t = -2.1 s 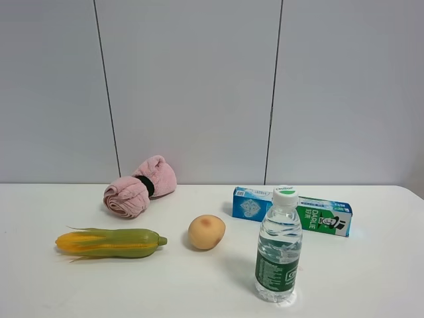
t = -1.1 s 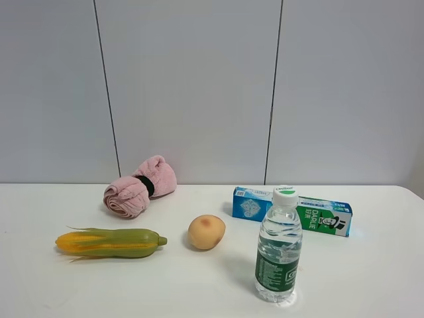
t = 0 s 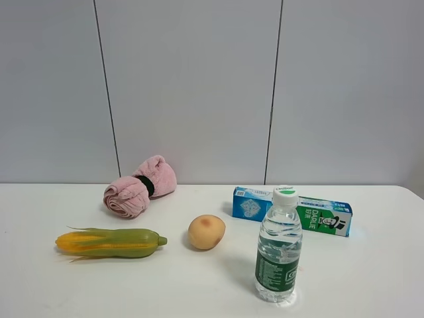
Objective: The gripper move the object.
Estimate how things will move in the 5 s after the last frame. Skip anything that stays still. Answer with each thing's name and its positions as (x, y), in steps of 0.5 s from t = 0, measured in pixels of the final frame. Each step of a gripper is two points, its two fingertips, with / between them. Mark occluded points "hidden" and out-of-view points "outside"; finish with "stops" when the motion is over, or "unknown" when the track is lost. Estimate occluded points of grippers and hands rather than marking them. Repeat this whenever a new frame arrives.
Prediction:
rolled pink towel with black band: (140, 187) (140, 187) (140, 187) (140, 187) (140, 187) (140, 187) (140, 187) (141, 189) (144, 156) (151, 101) (230, 52)
black robot gripper: outside outside (77, 66)/(110, 60) (122, 137)/(157, 135) (121, 178)/(155, 181) (123, 176)/(153, 183) (124, 180)/(151, 192) (130, 186)/(154, 198) (138, 157)/(157, 167) (147, 109)/(162, 116) (224, 68)/(234, 73)

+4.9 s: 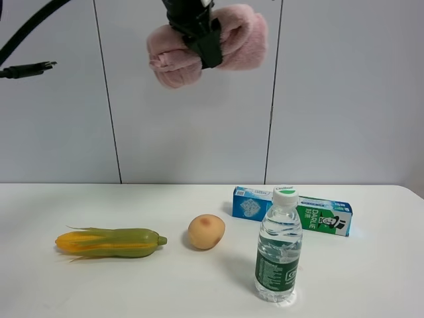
rolled pink towel with black band: (207, 46) (303, 70) (363, 112) (380, 169) (383, 203) (380, 222) (377, 240) (375, 251) (374, 260) stops
black robot gripper: (203, 62)/(213, 66) (293, 89)/(301, 92) (348, 134)/(359, 136) (366, 185)/(377, 184) (370, 215)/(381, 214) (368, 233)/(379, 232) (365, 250)/(376, 249) (362, 259)/(376, 257) (351, 257)/(386, 249) (343, 218)/(380, 212) (273, 72)/(293, 81)

